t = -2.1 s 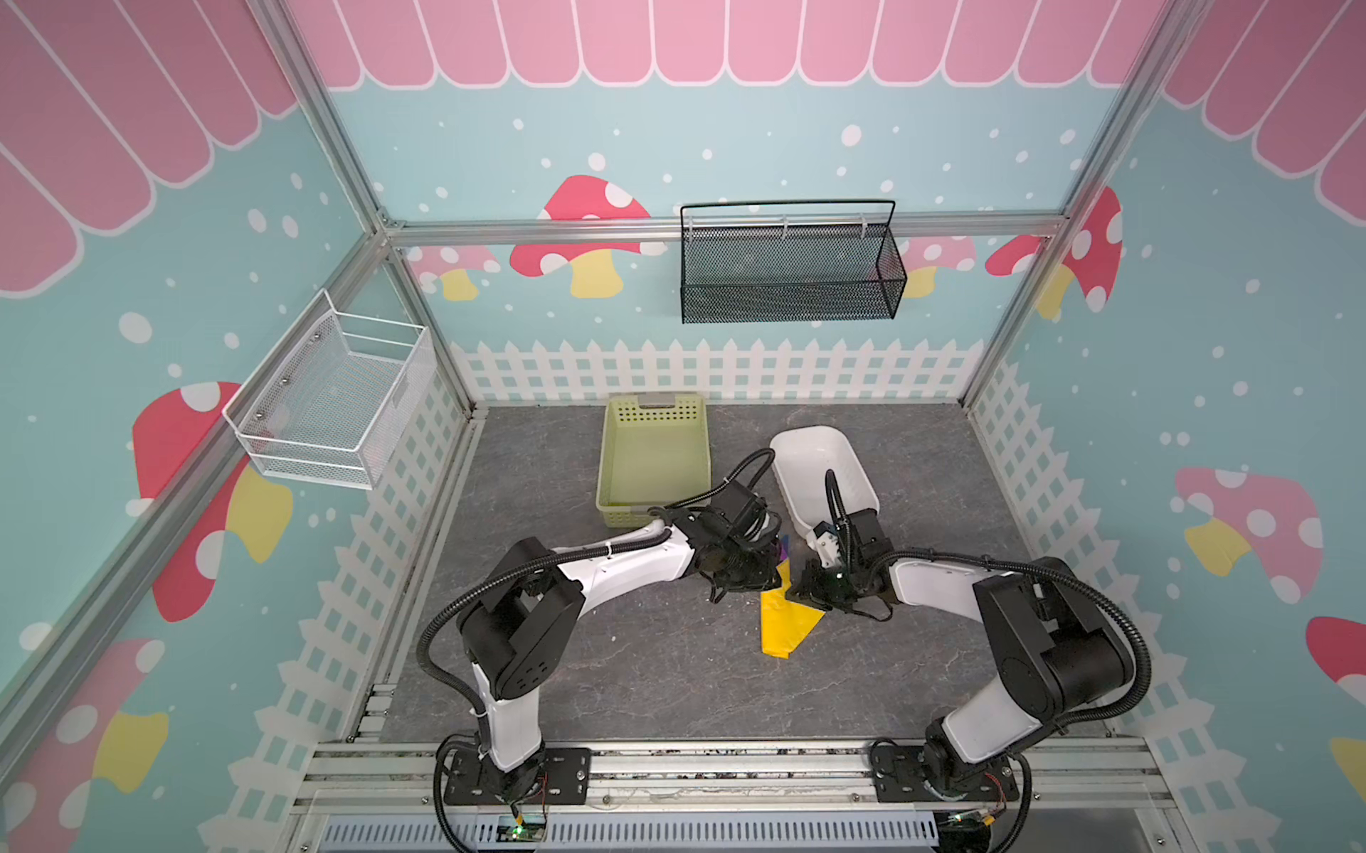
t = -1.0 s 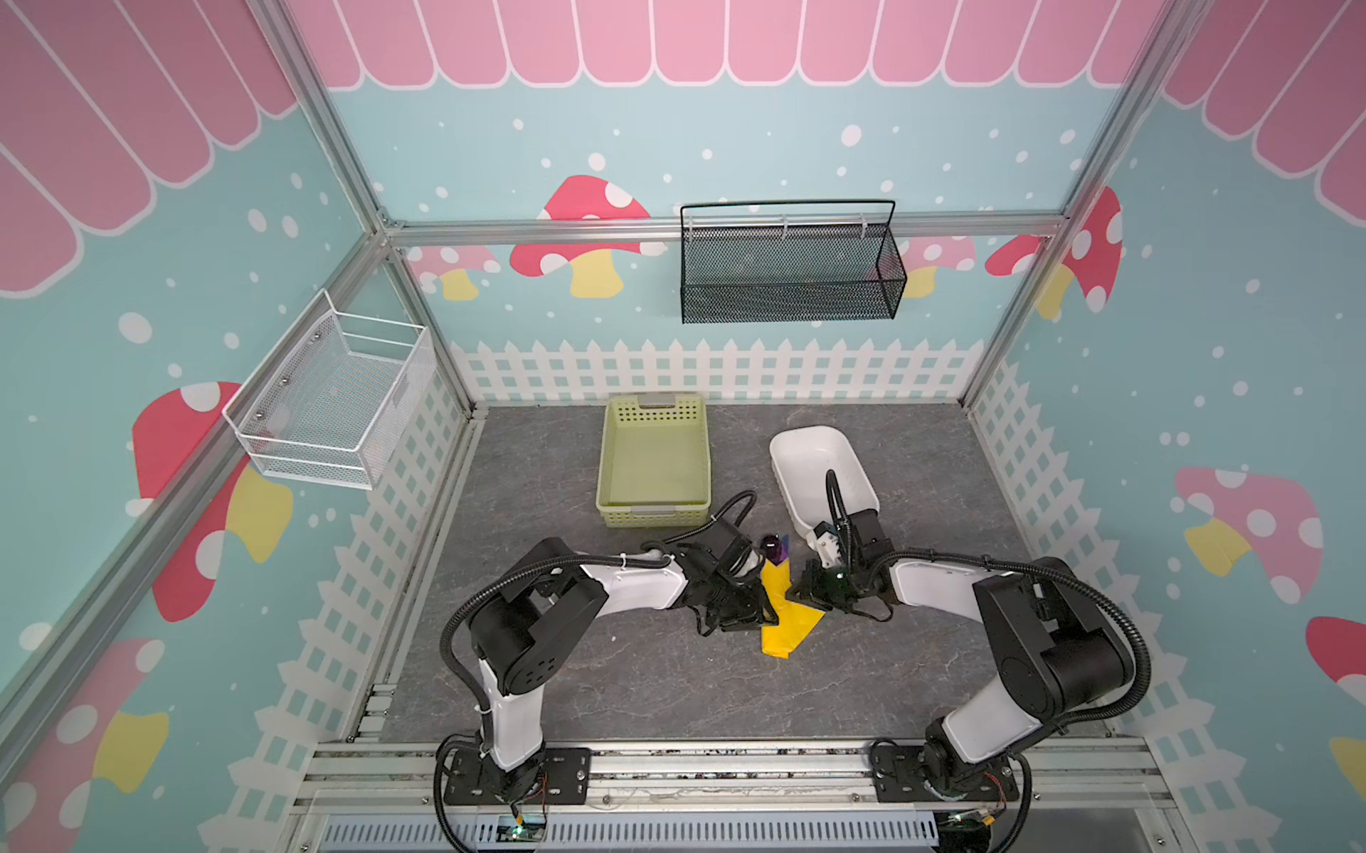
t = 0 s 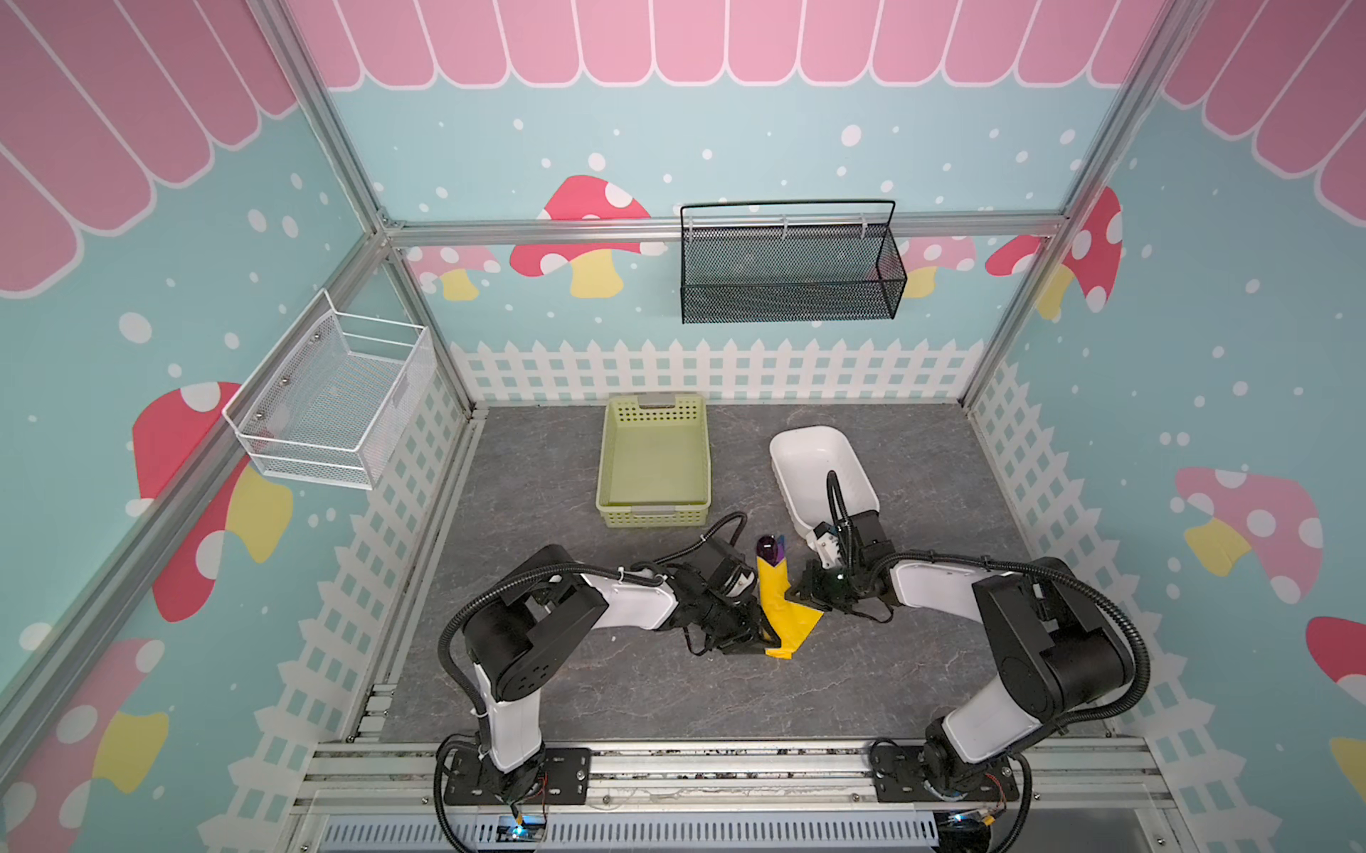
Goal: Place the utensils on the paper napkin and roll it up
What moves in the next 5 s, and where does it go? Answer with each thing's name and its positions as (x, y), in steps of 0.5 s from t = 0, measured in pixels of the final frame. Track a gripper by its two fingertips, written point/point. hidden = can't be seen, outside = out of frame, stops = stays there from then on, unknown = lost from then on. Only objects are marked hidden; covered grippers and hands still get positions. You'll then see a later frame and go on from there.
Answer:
robot's left gripper: (765, 652)/(778, 647) (766, 652)/(776, 648) (751, 608)/(764, 602) (757, 583)/(772, 577) (761, 581)/(775, 577) (762, 586)/(775, 583) (764, 589)/(774, 586) (766, 589)/(768, 588) (766, 591)/(766, 591) stops

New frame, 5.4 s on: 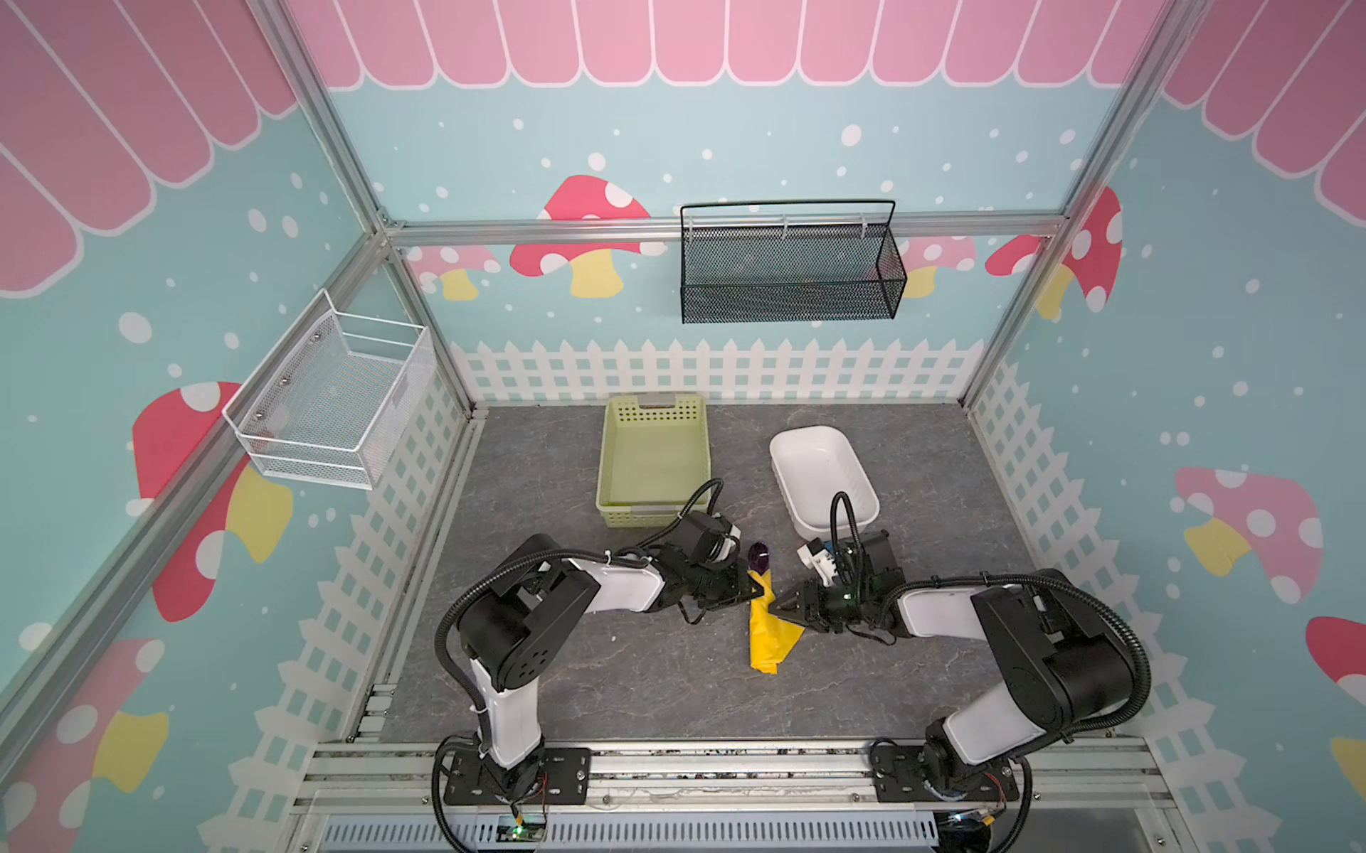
yellow paper napkin: (771, 627) (767, 631) (763, 631) (761, 624) (760, 620) (760, 619) (761, 615) (762, 607) (764, 598) (785, 543) (798, 509)
purple metallic spoon: (762, 599) (758, 603) (755, 605) (754, 601) (756, 597) (756, 597) (756, 594) (758, 587) (760, 579) (782, 524) (795, 493)
metallic fork: (762, 599) (759, 603) (757, 605) (756, 601) (756, 597) (756, 597) (756, 594) (758, 585) (760, 577) (782, 521) (797, 488)
blue-purple metallic knife: (766, 601) (763, 605) (761, 607) (760, 603) (760, 599) (760, 598) (761, 593) (763, 584) (766, 575) (793, 520) (809, 485)
robot's left gripper: (761, 593)/(762, 593) (755, 598)/(755, 598) (756, 595)/(756, 595) (753, 594)/(753, 594) (755, 590)/(755, 590) (754, 591)/(754, 591) (755, 591)/(755, 591) (748, 593)/(754, 589) (744, 581)/(755, 575) (744, 524)/(758, 530) (777, 486)/(794, 507)
robot's right gripper: (769, 609)/(777, 614) (769, 612)/(777, 618) (768, 616)/(775, 621) (767, 626)/(775, 633) (759, 627)/(768, 636) (754, 623)/(761, 634) (753, 625)/(757, 631) (754, 626)/(756, 629) (759, 615)/(761, 616) (782, 550)/(785, 549) (791, 523)/(794, 520)

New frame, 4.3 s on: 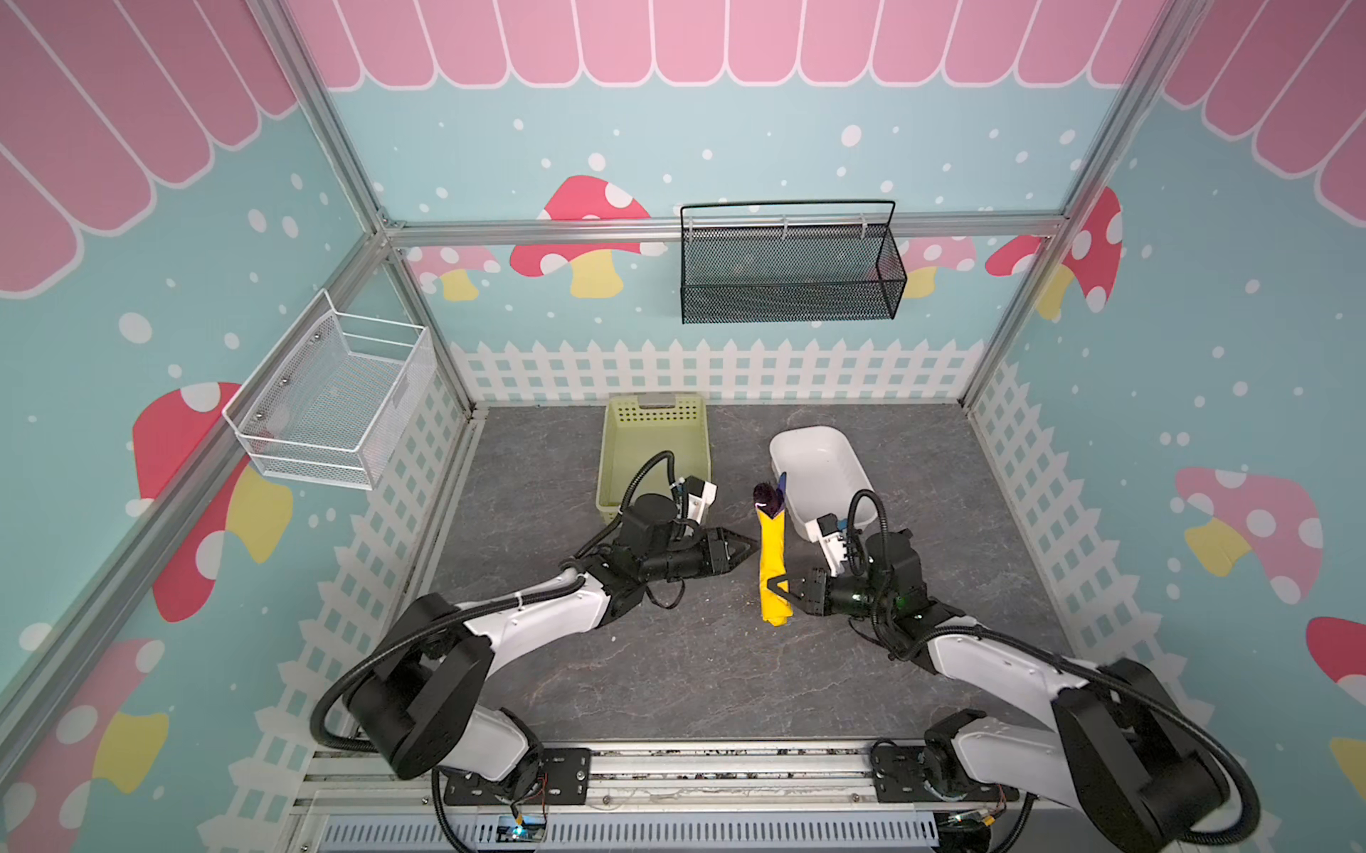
yellow paper napkin: (773, 567) (803, 508) (790, 511) (788, 512) stops
purple metallic spoon: (771, 546) (800, 490) (788, 498) (785, 497) (787, 493) (785, 491) (782, 488) (779, 486) (777, 490) (779, 495) (768, 484)
metallic fork: (771, 544) (800, 486) (791, 490) (790, 489) (791, 487) (788, 484) (784, 482) (779, 480) (777, 486) (779, 490) (768, 480)
blue-purple metallic knife: (779, 544) (813, 484) (802, 488) (800, 487) (802, 485) (799, 482) (796, 479) (792, 476) (790, 482) (792, 488) (779, 473)
robot's left gripper: (746, 548)/(757, 546) (762, 495)/(779, 513) (789, 491)/(807, 513) (795, 493)/(809, 511) (798, 497)/(810, 511) (803, 500)/(812, 511) (798, 499)/(802, 502) (797, 505)/(798, 508) (797, 514)/(798, 517) (797, 518)/(798, 521) (786, 503)/(788, 506)
robot's right gripper: (769, 581)/(771, 582) (793, 526)/(796, 523) (782, 530)/(785, 525) (778, 531)/(780, 527) (780, 528)/(783, 524) (784, 525)/(787, 521) (793, 529)/(802, 516) (813, 520)/(824, 504) (802, 519)/(803, 516) (809, 525)/(810, 524) (817, 522)/(822, 512)

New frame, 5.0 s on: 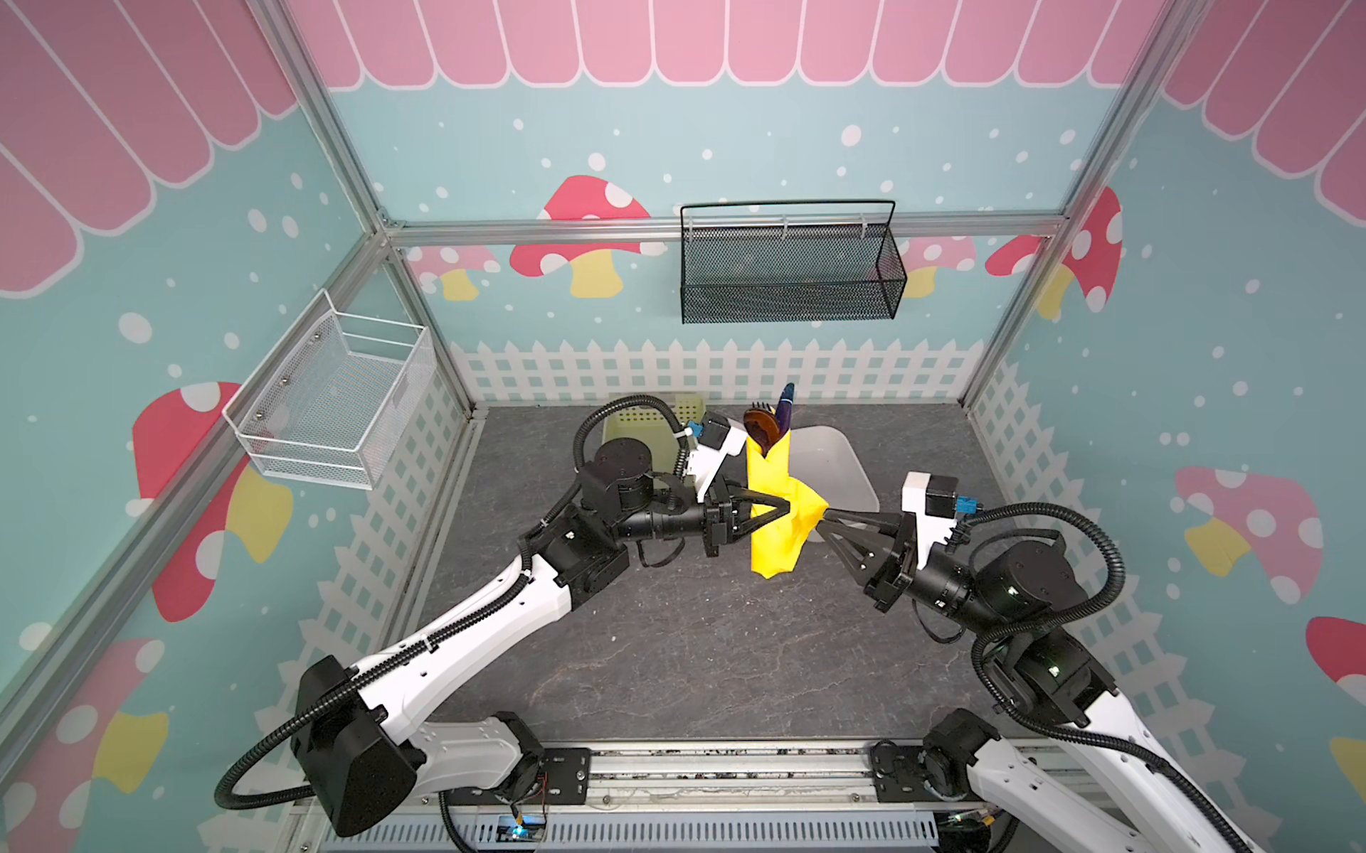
purple metallic spoon: (768, 484) (768, 482) (768, 479) (770, 478) (774, 478) (795, 476) (798, 497) (796, 518) (794, 516) (800, 508) (796, 499)
metallic fork: (768, 480) (768, 477) (768, 475) (770, 473) (774, 473) (795, 470) (799, 487) (798, 505) (794, 503) (800, 497) (798, 493)
blue-purple metallic knife: (779, 473) (780, 471) (781, 468) (781, 467) (785, 465) (808, 463) (811, 482) (809, 501) (807, 499) (815, 493) (811, 486)
robot's left gripper: (786, 503)/(788, 506) (789, 496)/(791, 499) (789, 496)/(791, 499) (790, 496)/(792, 499) (795, 494)/(796, 497) (762, 466)/(771, 492) (790, 492)/(789, 535) (825, 520)/(813, 570) (816, 522)/(811, 561) (804, 513)/(805, 530) (801, 511)/(802, 515)
robot's right gripper: (817, 522)/(822, 512) (801, 526)/(808, 512) (782, 525)/(792, 507) (774, 522)/(783, 504) (770, 519)/(773, 511) (790, 512)/(793, 507) (792, 532)/(792, 524) (786, 549)/(785, 541) (785, 546)/(784, 538) (791, 538)/(792, 529) (791, 543)/(793, 519)

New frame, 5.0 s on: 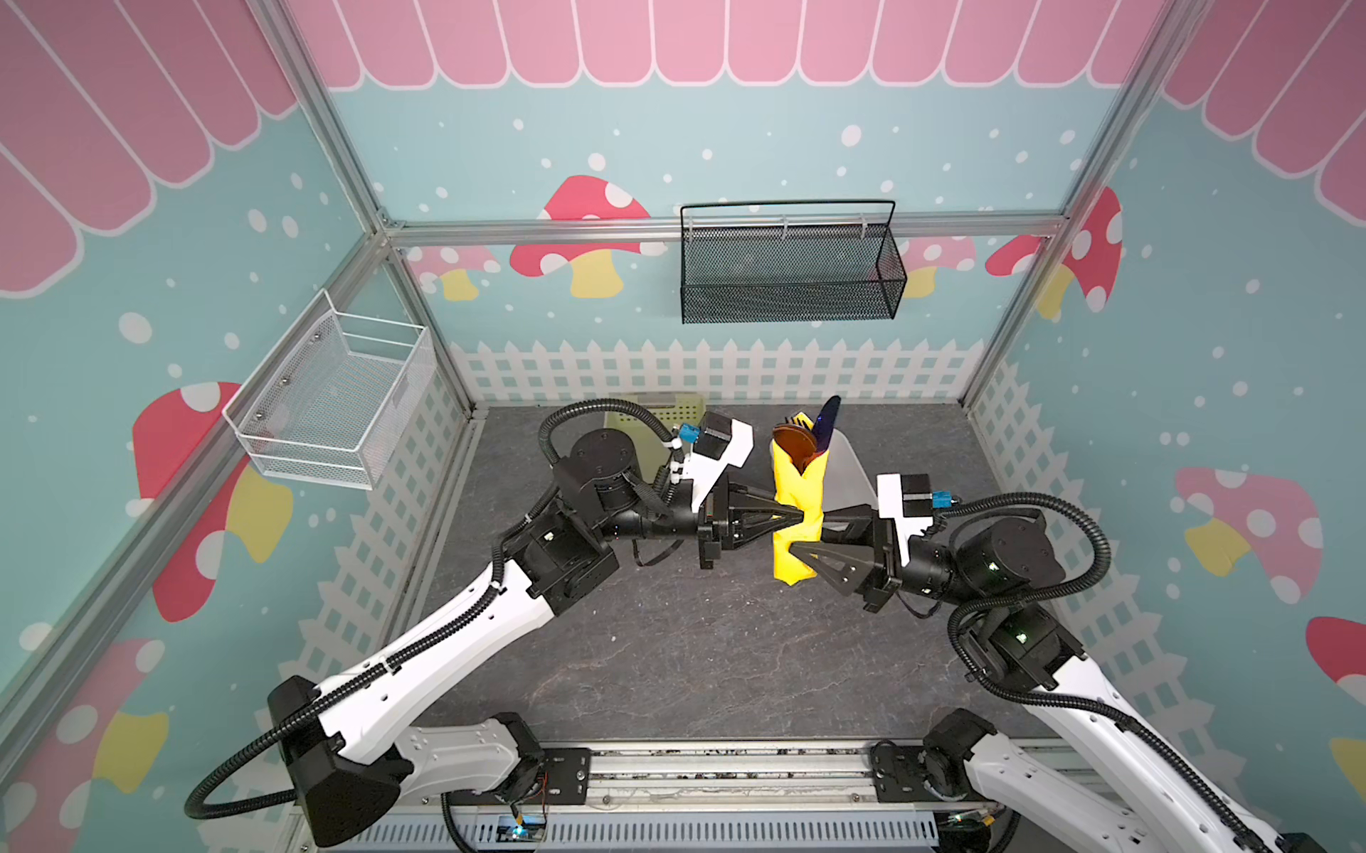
yellow paper napkin: (798, 512) (800, 512) (805, 512) (803, 512) (806, 512) (815, 512) (813, 512) (813, 510) (793, 487) (751, 441) (685, 418)
purple metallic spoon: (796, 499) (797, 499) (803, 497) (803, 501) (806, 503) (815, 501) (813, 497) (813, 495) (794, 469) (756, 431) (687, 403)
metallic fork: (798, 493) (800, 491) (805, 488) (805, 490) (807, 490) (815, 490) (815, 488) (813, 486) (794, 462) (756, 424) (687, 397)
blue-purple metallic knife: (811, 486) (815, 485) (822, 484) (820, 487) (824, 488) (837, 488) (834, 486) (828, 488) (808, 464) (766, 422) (694, 399)
robot's left gripper: (801, 511)/(802, 515) (802, 517)/(802, 518) (799, 500)/(802, 522) (813, 503)/(814, 543) (827, 529)/(824, 553) (803, 524)/(802, 535) (799, 523)/(799, 530) (797, 522)/(797, 522) (783, 501)/(783, 501) (741, 461)/(742, 461) (678, 433)/(678, 433)
robot's right gripper: (791, 543)/(793, 519) (775, 561)/(773, 538) (776, 553)/(776, 547) (777, 556)/(777, 550) (777, 557)/(776, 551) (785, 553)/(784, 546) (784, 550)/(784, 544) (783, 551)/(784, 536) (790, 549)/(794, 525) (798, 531)/(806, 509) (801, 521)/(812, 503)

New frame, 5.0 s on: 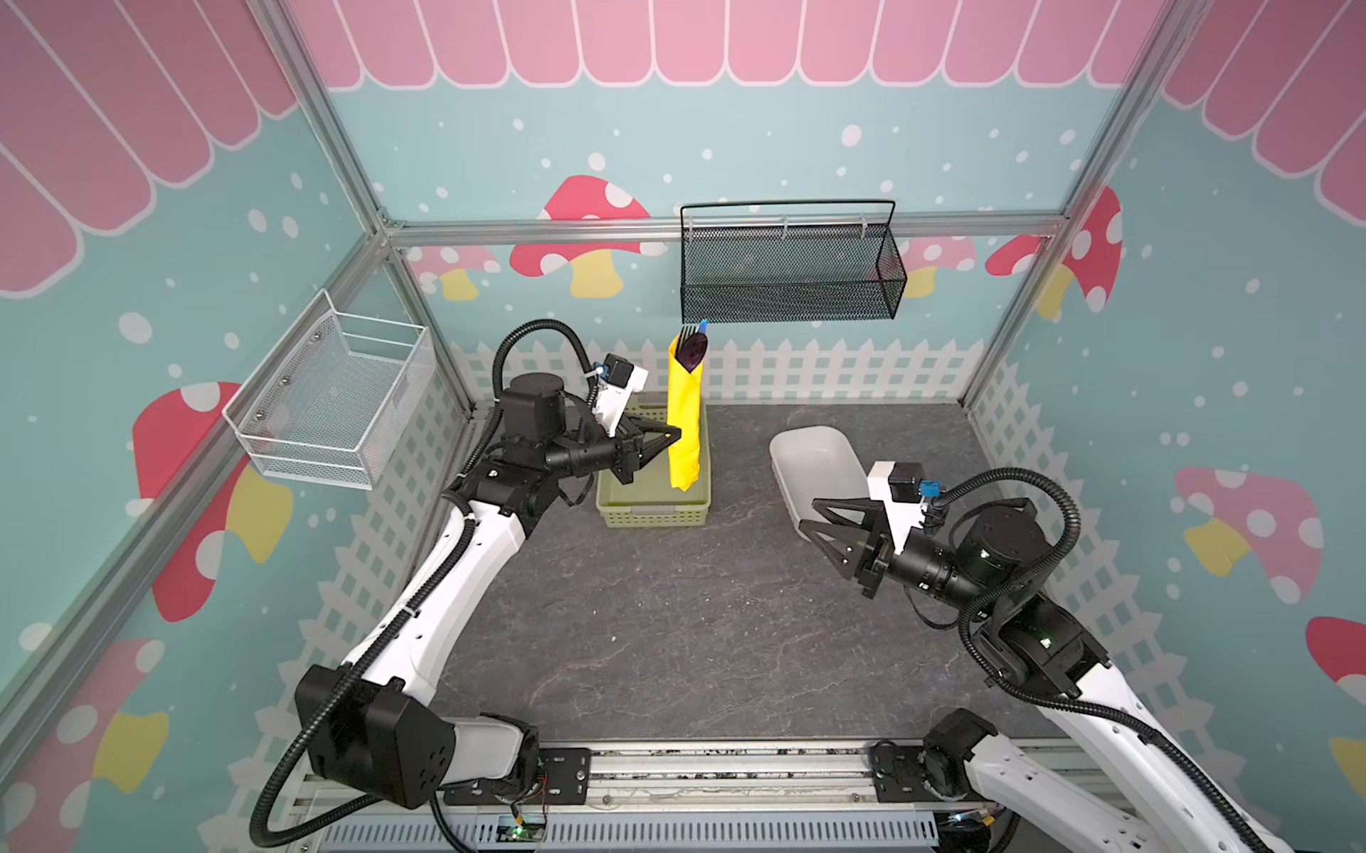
yellow paper napkin: (685, 418) (679, 437) (679, 448) (682, 456) (683, 467) stops
purple metallic spoon: (687, 403) (681, 422) (681, 435) (684, 445) (684, 456) stops
metallic fork: (687, 397) (681, 420) (681, 433) (684, 443) (684, 456) stops
blue-purple metallic knife: (694, 399) (685, 422) (685, 435) (687, 445) (687, 456) stops
robot's left gripper: (678, 433)/(678, 433) (672, 445)/(672, 445) (674, 452)/(674, 452) (678, 458)/(678, 458) (680, 467)/(680, 467) (680, 472)/(680, 472) (675, 474)/(675, 474) (666, 472)/(675, 469) (646, 443)/(674, 436) (587, 461)/(635, 458) (507, 541)/(562, 529)
robot's right gripper: (801, 521)/(812, 503) (798, 517)/(810, 502) (803, 514)/(818, 502) (804, 513)/(819, 501) (804, 514)/(819, 502) (804, 515)/(820, 503) (804, 515)/(819, 503) (806, 516)/(821, 504) (816, 504)/(836, 491) (845, 499)/(900, 486) (891, 520)/(948, 526)

